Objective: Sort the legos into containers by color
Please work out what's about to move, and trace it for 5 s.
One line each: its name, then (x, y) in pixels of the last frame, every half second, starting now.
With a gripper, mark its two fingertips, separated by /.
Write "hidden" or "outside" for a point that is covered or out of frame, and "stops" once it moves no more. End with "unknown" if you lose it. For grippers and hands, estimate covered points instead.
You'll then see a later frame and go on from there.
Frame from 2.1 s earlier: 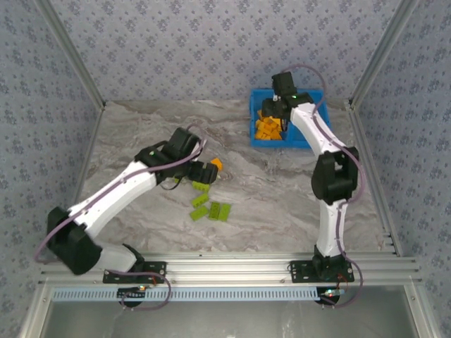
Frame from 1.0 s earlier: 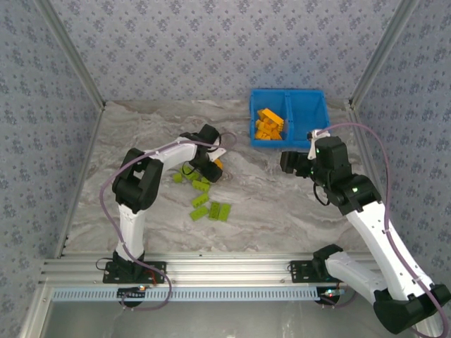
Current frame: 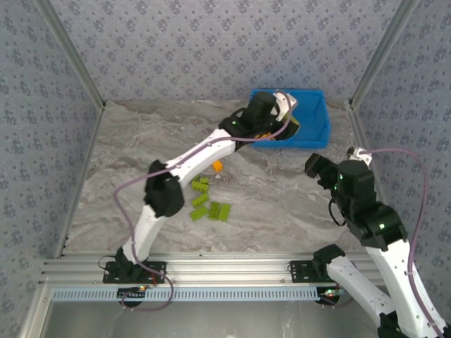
green lego brick: hidden hidden hidden (317, 193) (318, 191) (317, 183) (306, 127) (300, 117) stops
green lego brick: (199, 213) (199, 213) (199, 213) (199, 213) (199, 213) (199, 213) (199, 213) (199, 213) (197, 213) (191, 213) (171, 215)
green lego brick: (214, 211) (214, 211) (214, 211) (214, 211) (214, 211) (214, 211) (214, 211) (214, 211) (214, 210) (211, 208) (204, 204)
robot's left gripper: (282, 115)/(294, 124) (298, 117)/(310, 126) (288, 104)/(309, 116) (255, 88)/(282, 100) (199, 149)/(221, 167) (193, 167)/(213, 185) (183, 169)/(205, 185) (169, 172)/(193, 186) (152, 169)/(180, 176) (154, 172)/(182, 177) (152, 173)/(180, 177)
robot's right gripper: (315, 157)/(340, 170) (320, 172)/(343, 187) (323, 180)/(345, 196) (304, 176)/(330, 189) (315, 180)/(331, 200) (320, 185)/(323, 190) (312, 112)/(317, 115) (304, 114)/(319, 120) (257, 159)/(277, 160) (224, 214)/(244, 212) (227, 213)/(237, 212)

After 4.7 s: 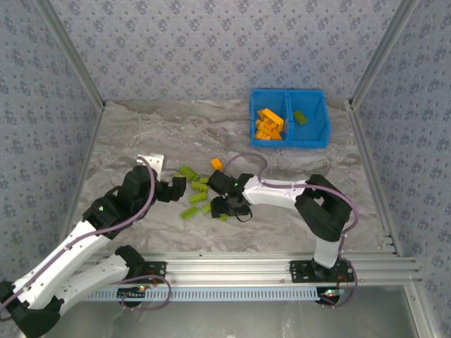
green lego brick: (189, 213) (161, 217) stops
green lego brick: (209, 207) (201, 202) (201, 202) (201, 202) (201, 202) hidden hidden (218, 182) (283, 126) (308, 123) (311, 130)
green lego brick: (224, 212) (236, 213) hidden (307, 129) (307, 129) (307, 129) (307, 129) (307, 129) (307, 129) (304, 129) (301, 128)
robot's left gripper: (152, 173)/(180, 177) (153, 173)/(181, 177) (168, 173)/(193, 181) (175, 178)/(198, 188) (172, 176)/(197, 183) (154, 179)/(179, 173) (140, 192)/(163, 180) (139, 194)/(162, 182) (138, 193)/(161, 180) (134, 204)/(155, 187) (133, 207)/(154, 189)
robot's right gripper: (218, 213)/(236, 212) (236, 213)/(243, 213) (302, 147)/(308, 151) (306, 118)/(314, 122) (304, 121)/(316, 126) (225, 172)/(241, 168) (198, 209)/(208, 197) (212, 198)/(215, 195) (297, 127)/(302, 128) (302, 117)/(315, 121) (256, 132)/(272, 130)

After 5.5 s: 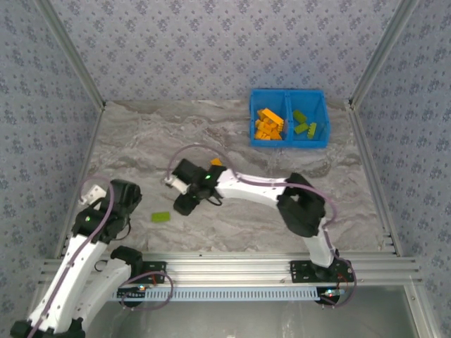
green lego brick: (161, 217) (161, 217) (163, 213) hidden hidden (300, 135) (300, 135) (300, 135) (300, 135) hidden hidden
small green lego brick: hidden (177, 177) (177, 177) (177, 177) (177, 177) (177, 177) (177, 177) (177, 177) hidden hidden (244, 130)
robot's left gripper: (110, 218)/(128, 195) (93, 231)/(108, 203) (99, 227)/(115, 201) (142, 199)/(160, 185) (164, 194)/(186, 188) (166, 199)/(189, 190) (166, 179)/(181, 171) (172, 178)/(183, 173) (173, 180)/(179, 178) (185, 154)/(191, 150) (241, 134)/(242, 128)
robot's right gripper: (181, 206)/(191, 192) (162, 221)/(168, 203) (168, 215)/(171, 209) (235, 143)/(241, 141) (303, 129)/(309, 131) (302, 124)/(317, 130) (294, 140)/(313, 146) (295, 147)/(315, 153) (291, 147)/(312, 154) (264, 151)/(286, 154) (261, 143)/(276, 140)

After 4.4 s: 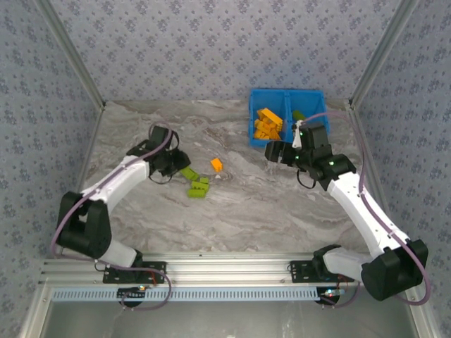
small green lego brick: hidden (244, 130) hidden hidden hidden hidden hidden (311, 117) stops
robot's left gripper: (181, 167)/(186, 163) (235, 139)/(237, 133) (251, 125)/(252, 118) (253, 126)/(253, 117) (227, 126)/(238, 107) (166, 158)/(193, 154) (148, 170)/(175, 163) (146, 173)/(173, 168) (144, 181)/(171, 175) stops
robot's right gripper: (269, 149)/(290, 154) (259, 146)/(276, 144) (250, 133)/(261, 122) (248, 122)/(251, 118) (264, 110)/(269, 108) (307, 108)/(312, 110) (301, 112)/(314, 115) (222, 141)/(237, 135) (211, 160)/(222, 155) (210, 163)/(225, 155) (222, 157)/(227, 154)

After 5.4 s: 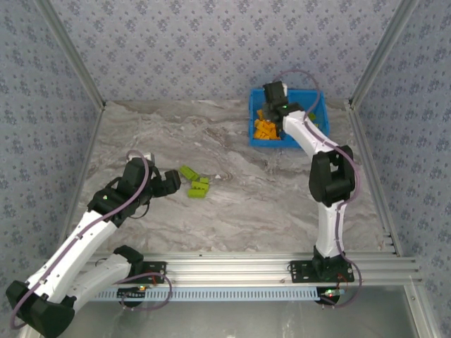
green lego brick: (188, 173) (188, 173) (188, 173) (191, 165) (195, 158) (201, 151) (220, 144) (244, 136) (270, 129) (295, 122) (302, 123)
robot's left gripper: (148, 183)/(174, 177) (160, 180)/(183, 171) (175, 173)/(192, 165) (180, 173)/(192, 166) (184, 173)/(190, 170) (199, 148)/(204, 143) (223, 142)/(227, 136) (223, 138)/(227, 132) (199, 143)/(219, 130) (172, 170)/(196, 162) (172, 193)/(196, 190)
robot's right gripper: (270, 111)/(277, 111) (263, 112)/(278, 112) (259, 136)/(279, 134) (255, 145)/(275, 143) (252, 150)/(272, 150) (227, 160)/(247, 160) (217, 153)/(231, 151) (221, 145)/(224, 145) (268, 128)/(273, 130) (298, 105)/(308, 110) (296, 115)/(312, 120)

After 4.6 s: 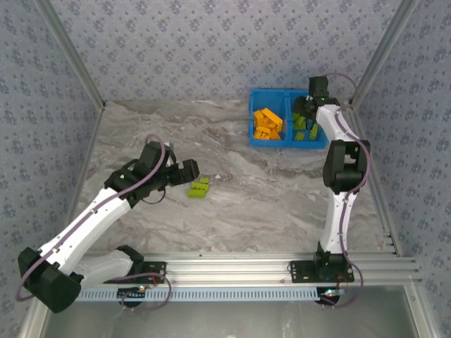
green lego brick: (196, 193) hidden hidden hidden hidden hidden (304, 132) stops
green lego brick: (300, 120) (303, 123) (305, 126) (307, 128) (307, 128) (307, 128) (307, 127) hidden (307, 127) stops
robot's left gripper: (170, 176)/(194, 169) (174, 197)/(198, 194) (187, 193)/(210, 194) (192, 190)/(207, 192) (213, 165)/(228, 167) (297, 114)/(309, 120) (294, 117)/(310, 127) (287, 105)/(308, 115) (169, 102)/(196, 99) (127, 177)/(155, 170) (131, 181)/(157, 174)
robot's right gripper: (298, 107)/(309, 111) (292, 118)/(312, 124) (284, 141)/(311, 146) (283, 143)/(309, 149) (289, 142)/(314, 150) (324, 163)/(348, 180) (319, 170)/(343, 186) (315, 171)/(340, 186) (240, 193)/(263, 184) (199, 195)/(213, 183) (198, 195)/(201, 191)

